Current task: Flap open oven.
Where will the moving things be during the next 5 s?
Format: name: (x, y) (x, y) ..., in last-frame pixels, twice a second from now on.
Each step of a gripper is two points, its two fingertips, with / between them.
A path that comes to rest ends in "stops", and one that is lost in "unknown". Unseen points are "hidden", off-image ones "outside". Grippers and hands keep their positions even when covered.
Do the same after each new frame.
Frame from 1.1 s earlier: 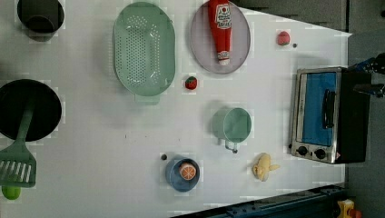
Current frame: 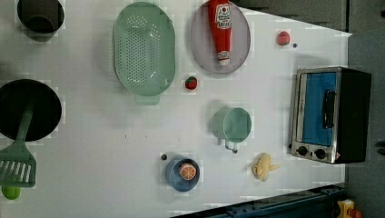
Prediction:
blue oven door with black handle: (319, 109) (319, 109) (319, 109) (319, 109) (319, 109) (319, 109) (313, 109) (305, 108) (289, 107) stops
robot gripper: outside outside (350, 120)/(350, 117) (342, 119)/(342, 116) (333, 114)/(333, 112) (331, 114)/(331, 112) (318, 111)/(318, 109) (302, 110)/(302, 107) (279, 113)/(279, 110) (277, 112)/(277, 110) (274, 102)/(274, 99)

